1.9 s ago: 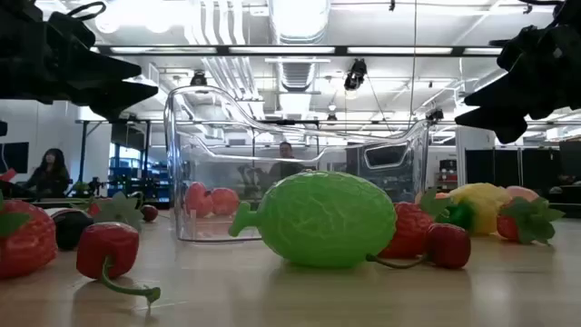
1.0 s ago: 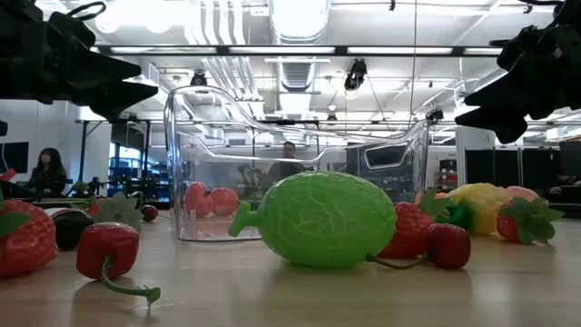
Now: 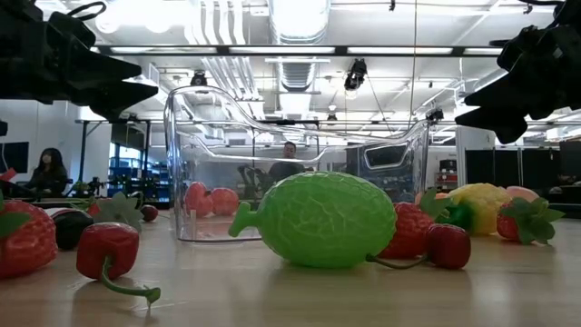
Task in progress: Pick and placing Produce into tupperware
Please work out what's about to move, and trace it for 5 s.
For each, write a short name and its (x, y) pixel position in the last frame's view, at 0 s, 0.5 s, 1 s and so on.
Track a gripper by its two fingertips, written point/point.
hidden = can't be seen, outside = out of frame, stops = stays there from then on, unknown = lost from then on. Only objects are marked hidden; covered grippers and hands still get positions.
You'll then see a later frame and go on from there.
robot's left gripper: (157, 103)/(142, 88) (157, 103)/(142, 88) (157, 104)/(142, 89) (157, 104)/(142, 90) (159, 103)/(155, 72) (156, 105)/(159, 72) (156, 103)/(159, 71) (158, 110)/(162, 78) (159, 118)/(165, 88) (160, 122)/(166, 92) (160, 122)/(166, 93)
robot's right gripper: (463, 106)/(456, 123) (448, 53)/(442, 80) outside/(438, 18) outside outside outside (416, 49)/(433, 64) (487, 117)/(510, 114) (479, 157)/(513, 160) (481, 182)/(529, 184) (494, 207)/(544, 206)

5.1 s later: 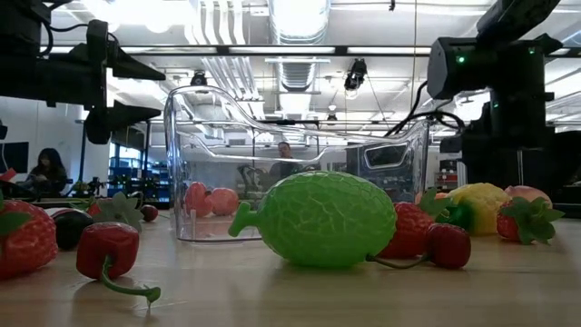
orange-pink toy peach: (527, 206) (526, 206) (472, 163) (371, 108) (348, 141) (382, 207) stops
robot's left gripper: (160, 122)/(166, 93) (160, 122)/(166, 93) (160, 124)/(167, 96) (160, 126)/(168, 97) (163, 110)/(168, 79) (165, 101)/(167, 66) (198, 67)/(205, 47) (169, 162)/(192, 152) (184, 154)/(213, 139) (198, 168)/(203, 168) (197, 184)/(189, 188)
robot's right gripper: (498, 211)/(548, 208) (504, 213)/(547, 211) (454, 178)/(492, 184) (337, 92)/(359, 115) (314, 119)/(340, 138) (318, 89)/(348, 97) (339, 55)/(366, 68) (365, 67)/(390, 73) (372, 78)/(393, 81) (369, 81)/(396, 87) (372, 90)/(402, 95)

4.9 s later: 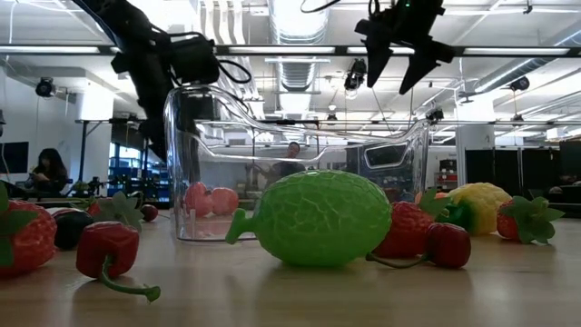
red toy apple: (199, 200) (199, 200) (200, 200) (199, 199) (209, 159) (236, 96) (274, 61) (305, 152) (329, 188) (338, 190) (340, 190)
robot's left gripper: (196, 182)/(190, 185) (200, 201)/(192, 207) (207, 197)/(202, 203) (206, 198)/(201, 203) (204, 173)/(202, 175) (250, 96)/(252, 69) (291, 76)/(299, 38) (304, 79)/(316, 29) (265, 99)/(278, 63) (207, 151)/(225, 146) (208, 183)/(227, 182)
robot's right gripper: (371, 88)/(401, 93) (373, 91)/(403, 95) (381, 105)/(410, 106) (378, 105)/(406, 106) (378, 105)/(406, 105) (369, 101)/(393, 102) (371, 104)/(389, 105) (372, 104)/(389, 105) (372, 106)/(391, 107) (364, 106)/(388, 108) (364, 106)/(388, 108)

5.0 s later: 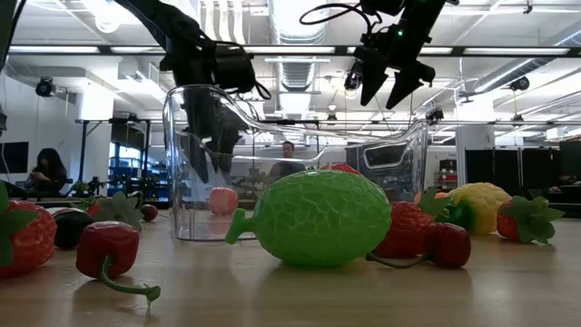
red-orange toy tomato: (223, 202) (234, 202) (235, 202) (235, 202) (237, 202) (239, 202) (240, 202) (245, 175) (251, 138) (256, 106) (248, 141)
robot's left gripper: (208, 183)/(227, 182) (215, 194)/(234, 194) (229, 190)/(249, 188) (228, 191)/(251, 189) (227, 201)/(249, 201) (228, 204)/(246, 204) (230, 204)/(246, 204) (239, 182)/(256, 178) (247, 128)/(262, 111) (250, 117)/(267, 92) (238, 109)/(264, 77)
robot's right gripper: (364, 106)/(388, 108) (364, 106)/(388, 108) (364, 106)/(388, 108) (364, 106)/(388, 108) (364, 105)/(387, 108) (366, 110)/(390, 112) (361, 105)/(386, 109) (355, 91)/(379, 97) (354, 86)/(377, 92) (358, 85)/(378, 90) (362, 86)/(381, 89)

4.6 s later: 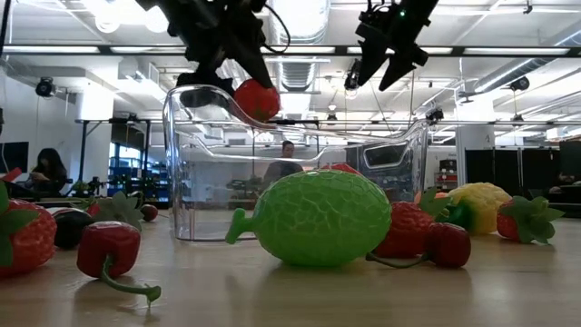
red-orange toy tomato: (257, 100) (246, 151) (234, 202) stops
robot's left gripper: (249, 116)/(267, 88) (234, 115)/(262, 84) (226, 120)/(262, 81) (232, 112)/(263, 78) (246, 126)/(269, 106) (259, 149)/(280, 134) (262, 174)/(286, 168) (265, 174)/(288, 168) (264, 178)/(287, 172) (262, 186)/(286, 181) (273, 180)/(297, 173)
robot's right gripper: (361, 86)/(380, 90) (362, 86)/(381, 90) (359, 85)/(380, 90) (363, 99)/(384, 104) (361, 101)/(382, 107) (363, 102)/(386, 106) (367, 106)/(391, 108) (371, 112)/(394, 114) stops

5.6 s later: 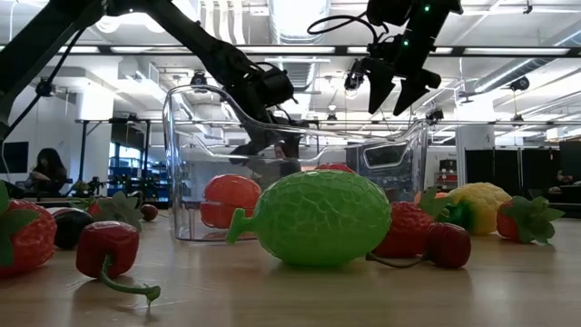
robot's left gripper: (274, 183)/(298, 174) (274, 177)/(303, 164) (277, 171)/(306, 158) (278, 171)/(306, 157) (266, 178)/(297, 166) (268, 200)/(300, 187) (275, 197)/(306, 183) (284, 192)/(313, 177) (277, 204)/(308, 191) (279, 200)/(309, 187) (278, 205)/(308, 194)
robot's right gripper: (372, 113)/(395, 115) (372, 113)/(396, 115) (373, 115)/(397, 116) (374, 115)/(397, 116) (374, 115)/(397, 116) (375, 118)/(398, 118) (379, 124)/(402, 123) stops

